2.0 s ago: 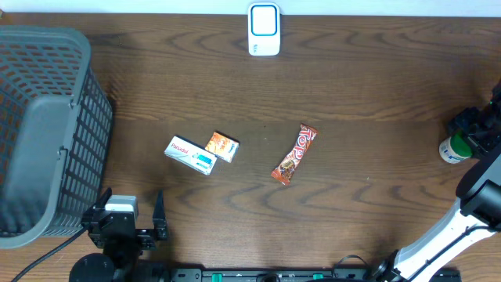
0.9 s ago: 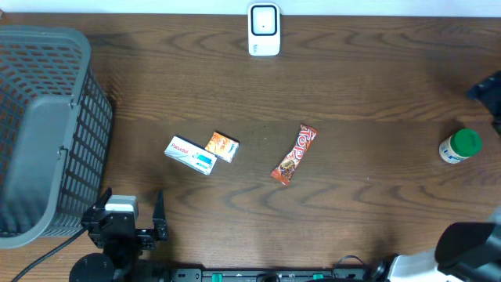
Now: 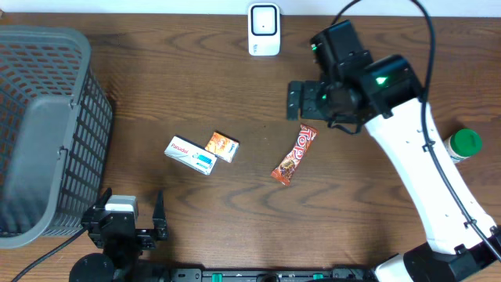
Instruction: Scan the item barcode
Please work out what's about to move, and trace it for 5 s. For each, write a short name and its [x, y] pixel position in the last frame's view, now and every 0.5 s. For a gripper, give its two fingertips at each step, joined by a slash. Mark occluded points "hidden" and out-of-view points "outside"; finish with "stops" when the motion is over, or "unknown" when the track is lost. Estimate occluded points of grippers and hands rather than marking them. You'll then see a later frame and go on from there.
small orange box: [222, 146] [222, 146] [222, 146] [222, 147] [221, 147] [224, 149] [239, 152] [254, 155] [266, 157] stops
robot's right gripper: [289, 106]/[334, 110] [254, 119]/[297, 119] [224, 134]/[262, 142] [203, 132]/[238, 147] [202, 133]/[235, 151] [209, 138]/[239, 156] [217, 145]/[244, 156] [241, 149]/[268, 155] [261, 147]/[290, 151] [256, 160]/[288, 163] [248, 167]/[281, 168]

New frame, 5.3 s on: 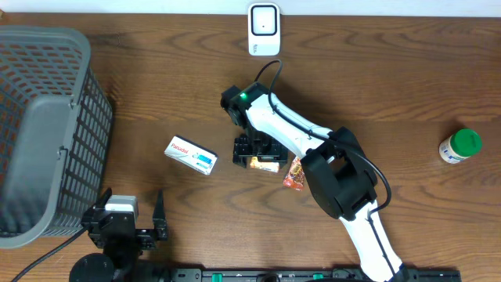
small orange box: [265, 162] [263, 160] [261, 158] [261, 158] [260, 159] [259, 160] [258, 161] [260, 167] [260, 172] [257, 170] [255, 168]
robot's right gripper: [247, 165]/[279, 166] [241, 157]/[276, 159] [242, 155]/[277, 156] [244, 152]/[277, 155] [249, 153]/[276, 154] [246, 157]/[281, 156] [238, 160]/[271, 158] [241, 160]/[266, 158] [252, 174]/[275, 172] [241, 172]/[267, 174] [241, 170]/[267, 174]

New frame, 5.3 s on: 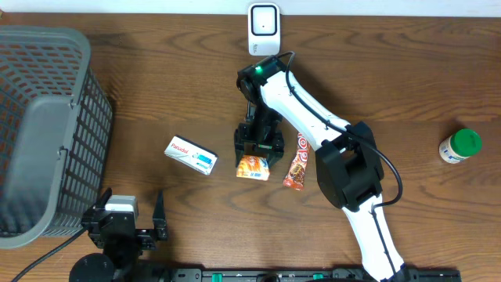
small orange box: [253, 167] [236, 138] [237, 78] hidden hidden hidden hidden [383, 83] [424, 130] [432, 132] [432, 132]
robot's right gripper: [239, 166]/[264, 170] [221, 132]/[243, 137] [225, 66]/[244, 72] [242, 20]/[263, 22] [249, 12]/[272, 13] [254, 17]/[277, 17] [283, 22]/[309, 20] [380, 75]/[406, 78] [418, 123]/[452, 140] [397, 85]/[431, 106] [287, 110]/[324, 112]

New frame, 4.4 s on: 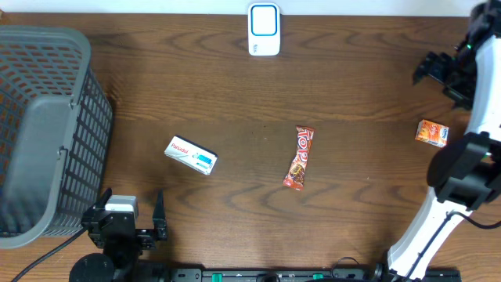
red candy bar: [299, 157] [299, 157] [299, 157] [299, 157] [299, 157] [299, 157] [299, 157] [294, 158] [258, 163] [227, 168] [225, 176]
robot's right gripper: [412, 82]/[446, 105] [306, 101]/[341, 107] [251, 152]/[291, 143] [276, 171]/[308, 168] [275, 170]/[304, 168] [278, 170]/[307, 168] [293, 172]/[305, 171] [300, 173]/[300, 173] [246, 181]/[246, 181] [232, 173]/[232, 173] [246, 177]/[246, 177]

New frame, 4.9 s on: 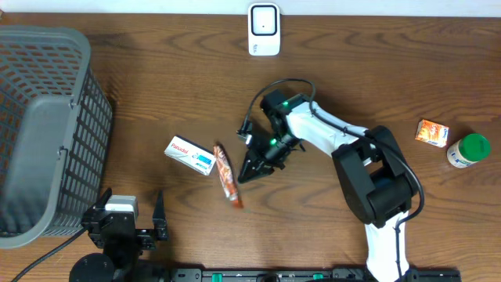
red candy bar: [227, 175] [218, 179] [218, 179] [218, 179] [218, 179] [217, 179] [215, 179] [212, 178] [199, 168] [201, 163] [215, 158]
white Panadol box: [191, 155] [191, 155] [191, 155] [191, 155] [191, 155] [191, 155] [190, 155] [186, 155] [178, 153] stops
robot's right gripper: [240, 181]/[240, 181] [269, 171]/[274, 172] [242, 192]/[268, 191] [220, 192]/[243, 191] [207, 189]/[232, 193] [205, 186]/[224, 191] [204, 187]/[217, 191] [207, 191]/[207, 191] [195, 183]/[195, 183] [207, 179]/[207, 179] [219, 176]/[219, 175]

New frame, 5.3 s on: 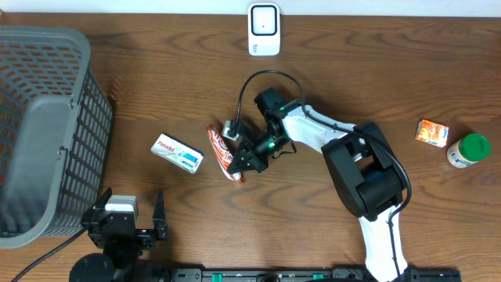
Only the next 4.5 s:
red candy bar: [224, 154] [215, 171] [215, 171] hidden hidden [217, 173] stops
robot's right gripper: [228, 170]/[228, 170] [223, 173]/[233, 157] [221, 159]/[248, 137] [219, 177]/[239, 159] [223, 189]/[240, 175] [224, 190]/[233, 183] [229, 187]/[229, 187] [222, 192]/[222, 192] [241, 166]/[250, 165] [209, 187]/[209, 187]

